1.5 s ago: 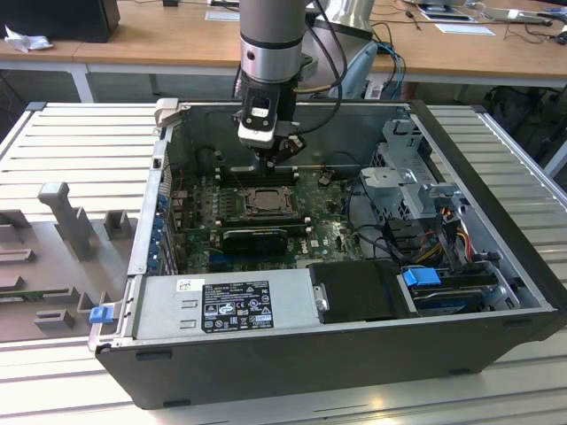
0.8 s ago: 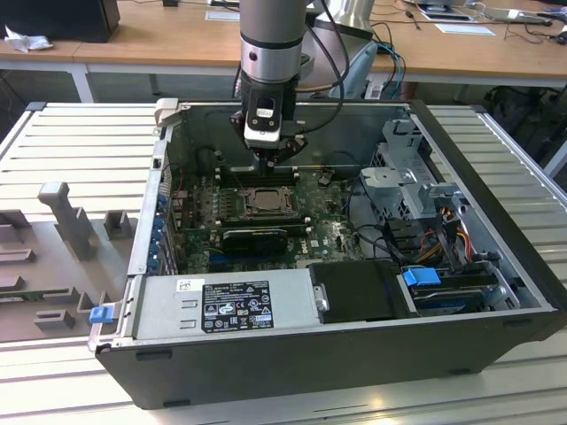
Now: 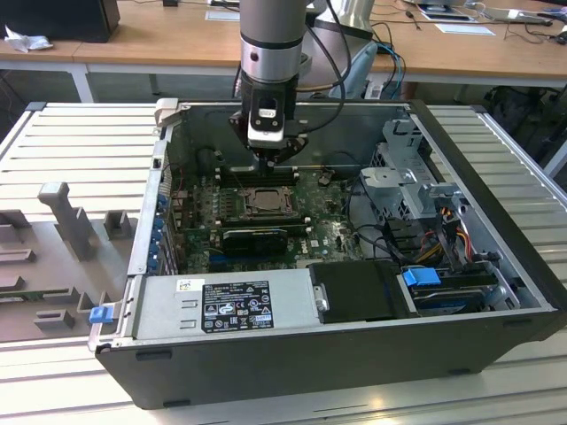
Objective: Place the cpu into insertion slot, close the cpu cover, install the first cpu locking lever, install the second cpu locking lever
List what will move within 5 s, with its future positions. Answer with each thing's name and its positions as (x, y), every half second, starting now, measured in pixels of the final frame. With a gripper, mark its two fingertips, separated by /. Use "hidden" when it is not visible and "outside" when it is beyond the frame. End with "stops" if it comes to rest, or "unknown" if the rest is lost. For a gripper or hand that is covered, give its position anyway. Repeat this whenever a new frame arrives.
gripper: (266, 175)/(266, 175) (266, 175)/(265, 175) (265, 175)/(265, 175) (265, 175)/(264, 175) (264, 175)/(264, 175) (263, 175)/(263, 175) (263, 176)/(262, 176) (250, 176)/(249, 176) (241, 178)/(240, 178) (232, 178)/(232, 178) (223, 177)/(222, 177)

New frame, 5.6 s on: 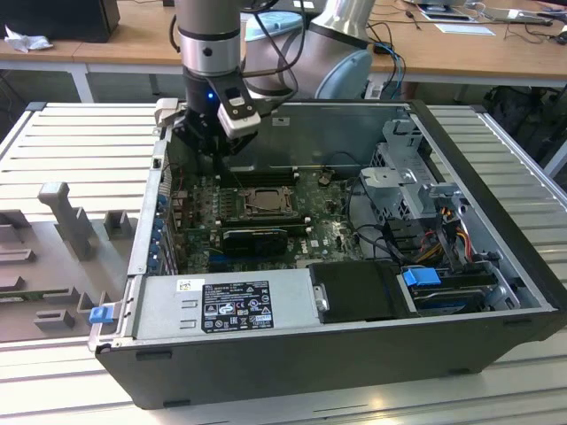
metal cpu locking lever: (236, 177) (236, 177) (237, 177) (240, 176) (252, 179) (262, 181) stops
gripper: (219, 174)/(219, 174) (219, 171)/(219, 171) (220, 170)/(220, 170) (229, 170)/(229, 170) (246, 171)/(245, 171) (262, 173)/(262, 173) (264, 171)/(264, 171) (264, 168)/(264, 168) (266, 172)/(266, 172) (269, 175)/(268, 175) (270, 178)/(270, 178)

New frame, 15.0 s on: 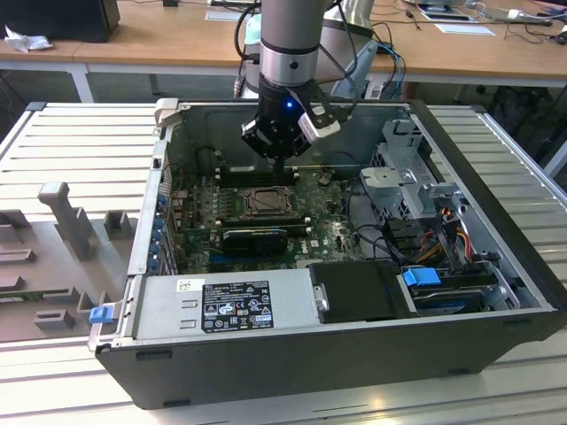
gripper: (278, 174)/(278, 174) (279, 176)/(278, 176) (279, 181)/(279, 181) (279, 186)/(279, 186) (279, 192)/(279, 192) (280, 196)/(279, 196) (279, 197)/(279, 197) (279, 199)/(278, 199) (277, 203)/(277, 203) (273, 206)/(273, 206) (261, 208)/(261, 208)

